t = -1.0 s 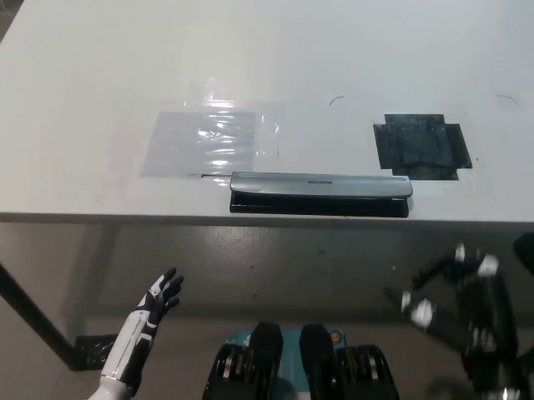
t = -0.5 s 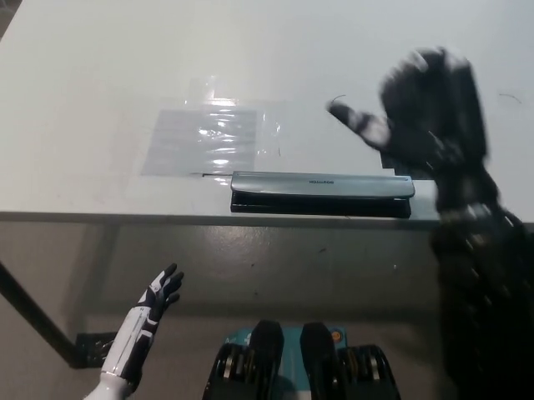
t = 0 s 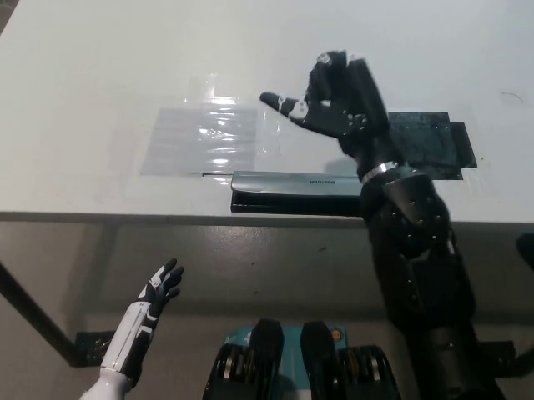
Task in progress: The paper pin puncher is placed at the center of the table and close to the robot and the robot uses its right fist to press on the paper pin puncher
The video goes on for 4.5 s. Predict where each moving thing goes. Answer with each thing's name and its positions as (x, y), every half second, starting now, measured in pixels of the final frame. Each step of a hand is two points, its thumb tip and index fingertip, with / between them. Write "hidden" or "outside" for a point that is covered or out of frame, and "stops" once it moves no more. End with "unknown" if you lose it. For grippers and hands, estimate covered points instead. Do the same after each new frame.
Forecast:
left robot hand: (168, 276)/(175, 260) (168, 274)/(175, 258) (168, 277)/(175, 260) (167, 289)/(174, 274) (167, 305)/(174, 290) (169, 302)/(175, 287) (170, 293)/(176, 277) (171, 276)/(178, 261) (170, 262)/(178, 247) (170, 261)/(178, 245)
right robot hand: (261, 97)/(307, 97) (257, 146)/(282, 139) (247, 160)/(276, 159) (240, 166)/(270, 166) (241, 171)/(264, 162) (272, 157)/(312, 160) (347, 179)/(390, 177) (389, 274)/(423, 254) (373, 345)/(403, 285) (360, 350)/(407, 267)

